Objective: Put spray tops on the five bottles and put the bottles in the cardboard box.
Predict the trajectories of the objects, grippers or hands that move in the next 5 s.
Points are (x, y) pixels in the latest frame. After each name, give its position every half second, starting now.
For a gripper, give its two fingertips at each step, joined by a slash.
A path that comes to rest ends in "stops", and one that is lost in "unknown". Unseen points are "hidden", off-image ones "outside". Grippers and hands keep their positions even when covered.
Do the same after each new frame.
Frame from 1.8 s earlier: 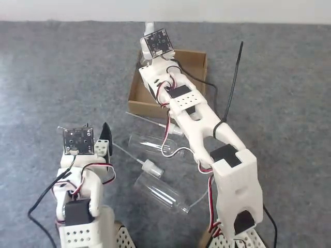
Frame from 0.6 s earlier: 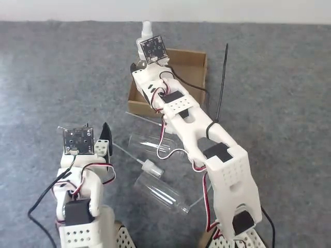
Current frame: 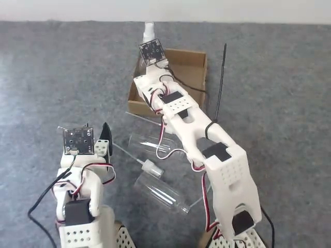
left gripper: (87, 123)/(105, 122) (87, 123)/(105, 122) (87, 123)/(105, 122) (85, 124)/(104, 122) (75, 125)/(93, 122) (61, 125)/(80, 119) stops
right gripper: (138, 76)/(157, 70) (138, 81)/(157, 74) (139, 83)/(159, 75) (144, 88)/(163, 80) (148, 92)/(168, 83) (152, 99)/(173, 90) (148, 126)/(170, 112) (148, 149)/(168, 134) (154, 169)/(173, 153) (152, 196)/(166, 177) (152, 199)/(166, 180)

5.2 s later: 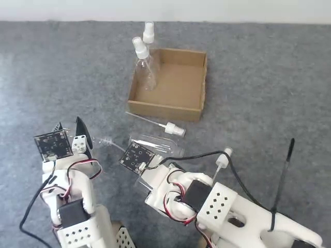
clear plastic bottle: (161, 193) hidden hidden hidden hidden hidden (180, 142) (203, 127) (235, 106) (249, 105) (263, 104)
right gripper: (152, 200)/(166, 180) (156, 202)/(168, 184) (159, 204)/(171, 188) (161, 204)/(171, 189) (162, 195)/(173, 181) (165, 172)/(182, 162) (170, 147)/(192, 141) (194, 121)/(216, 121) (228, 100)/(246, 106) (244, 96)/(257, 108) (261, 93)/(269, 110)

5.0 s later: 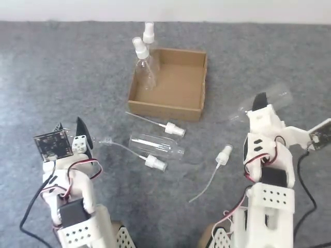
clear plastic bottle: (263, 104) (264, 106) (265, 108) (265, 111) (264, 113) (261, 122) (260, 128) (260, 128) (260, 128) hidden hidden
right gripper: (261, 93)/(269, 110) (264, 96)/(270, 113) (267, 98)/(271, 116) (268, 102)/(271, 119) (268, 105)/(271, 123) (267, 104)/(272, 128) (267, 106)/(273, 132) (264, 108)/(274, 133) (255, 113)/(273, 132) (246, 125)/(271, 129) (245, 136)/(266, 124)

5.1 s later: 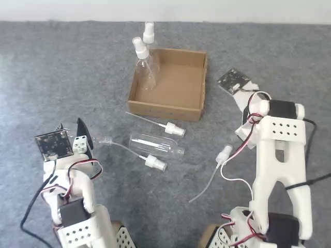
right gripper: (245, 138)/(265, 122) (248, 145)/(260, 122) (245, 145)/(256, 123) (241, 146)/(255, 126) (239, 146)/(256, 129) (238, 147)/(257, 133) (236, 151)/(254, 137) (236, 156)/(250, 140) (238, 159)/(249, 142) (240, 160)/(250, 144) (239, 163)/(248, 147)

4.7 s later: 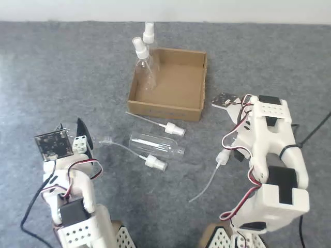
clear plastic bottle: hidden hidden hidden (237, 158) (223, 153) (215, 152) (213, 153) (212, 156) (212, 156) (212, 156) (214, 151)
white spray top with tube: (217, 168) (214, 173) stops
left gripper: (61, 123)/(79, 117) (61, 123)/(79, 117) (61, 123)/(79, 117) (61, 123)/(79, 117) (61, 123)/(79, 117) (61, 123)/(79, 117) (61, 123)/(79, 117) (61, 123)/(79, 117) (61, 123)/(79, 117) (65, 124)/(86, 119) (71, 125)/(98, 125)
right gripper: (241, 161)/(250, 145) (237, 164)/(247, 149) (238, 168)/(246, 152) (222, 158)/(235, 145) (209, 155)/(226, 144) (202, 154)/(219, 144) (199, 154)/(216, 145) (196, 150)/(214, 142) (197, 148)/(215, 141) (197, 146)/(216, 140) (200, 142)/(218, 136)

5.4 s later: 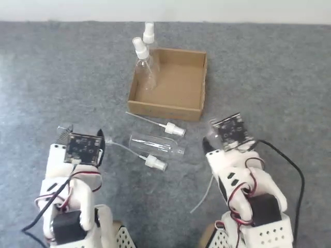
clear plastic bottle: (218, 143) (243, 131) (243, 131) (243, 131) (243, 131) (245, 131) (255, 130) stops
left gripper: (72, 125)/(101, 129) (94, 130)/(117, 139) (100, 134)/(122, 147) (104, 136)/(125, 149) (118, 143)/(135, 160) (131, 153)/(143, 175) (139, 158)/(145, 182) (148, 155)/(148, 178) (154, 154)/(152, 177) (156, 154)/(154, 174) (156, 153)/(155, 172)
right gripper: (205, 137)/(224, 132) (231, 121)/(252, 121) (231, 121)/(252, 121) (231, 121)/(252, 121) (231, 121)/(252, 121) (234, 121)/(255, 121) (245, 118)/(265, 120) stops

